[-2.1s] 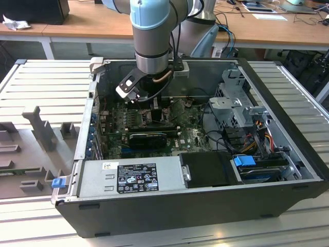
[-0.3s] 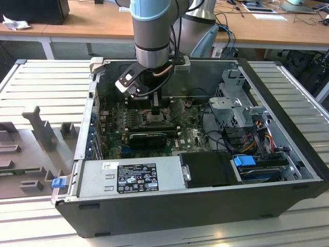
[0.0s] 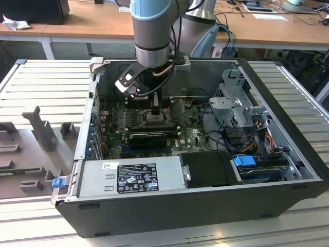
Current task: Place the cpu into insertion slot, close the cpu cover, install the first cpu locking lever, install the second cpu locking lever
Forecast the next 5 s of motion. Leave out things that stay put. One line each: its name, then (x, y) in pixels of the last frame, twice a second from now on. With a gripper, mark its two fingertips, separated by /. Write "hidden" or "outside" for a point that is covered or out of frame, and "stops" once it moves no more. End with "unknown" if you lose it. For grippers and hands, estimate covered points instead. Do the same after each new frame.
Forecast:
gripper: (156, 114)/(156, 114) (156, 114)/(156, 113) (157, 114)/(157, 114) (157, 113)/(157, 113) (157, 112)/(157, 112) (158, 110)/(158, 110) (158, 109)/(158, 109) (158, 108)/(158, 108) (159, 105)/(159, 104) (160, 104)/(160, 104) (161, 103)/(161, 103)

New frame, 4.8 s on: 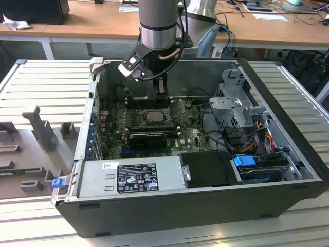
gripper: (160, 103)/(160, 103) (161, 102)/(161, 102) (162, 101)/(162, 101) (163, 101)/(163, 101) (163, 100)/(163, 100) (164, 100)/(164, 100) (165, 100)/(165, 100) (166, 99)/(166, 99) (168, 99)/(168, 99) stops

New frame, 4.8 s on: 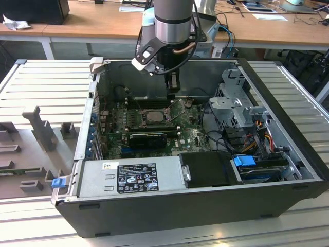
gripper: (170, 99)/(170, 99) (172, 99)/(172, 99) (175, 99)/(175, 99) (178, 99)/(178, 99) (181, 99)/(181, 99) (183, 99)/(183, 99) (185, 100)/(185, 100) (190, 102)/(190, 102) (190, 105)/(190, 104) (188, 106)/(188, 106) (187, 106)/(187, 106)

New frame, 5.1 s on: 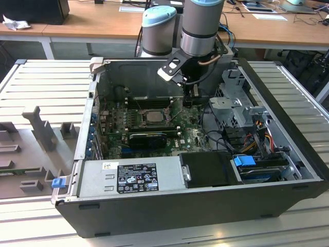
metal CPU socket cover: (175, 110) (174, 109) (173, 109) (172, 109) (171, 109) (171, 108) stops
gripper: (187, 106)/(187, 106) (185, 106)/(185, 106) (184, 106)/(183, 106) (182, 106)/(182, 106) (182, 106)/(182, 106) (181, 106)/(181, 106) (180, 106)/(180, 106) (179, 106)/(179, 106) stops

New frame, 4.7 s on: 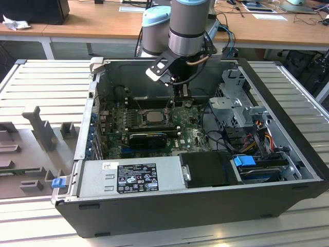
metal CPU socket cover: (169, 108) (168, 108) (168, 108) (167, 108) (167, 108) (166, 108) (161, 112) (155, 116) stops
gripper: (178, 106)/(178, 106) (177, 106)/(177, 106) (176, 106)/(176, 106) (175, 106)/(175, 106) (174, 106)/(174, 106) (173, 106)/(173, 106) (173, 106)/(173, 106) stops

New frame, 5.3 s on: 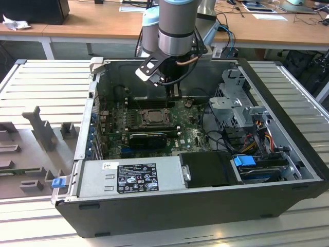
gripper: (170, 106)/(170, 106) (170, 106)/(170, 106) (168, 106)/(168, 106) (164, 106)/(164, 106) (160, 107)/(160, 106) (157, 107)/(157, 106) (155, 107)/(155, 106) (155, 106)/(155, 106) (155, 104)/(155, 104) (155, 103)/(155, 103) (156, 99)/(156, 99)

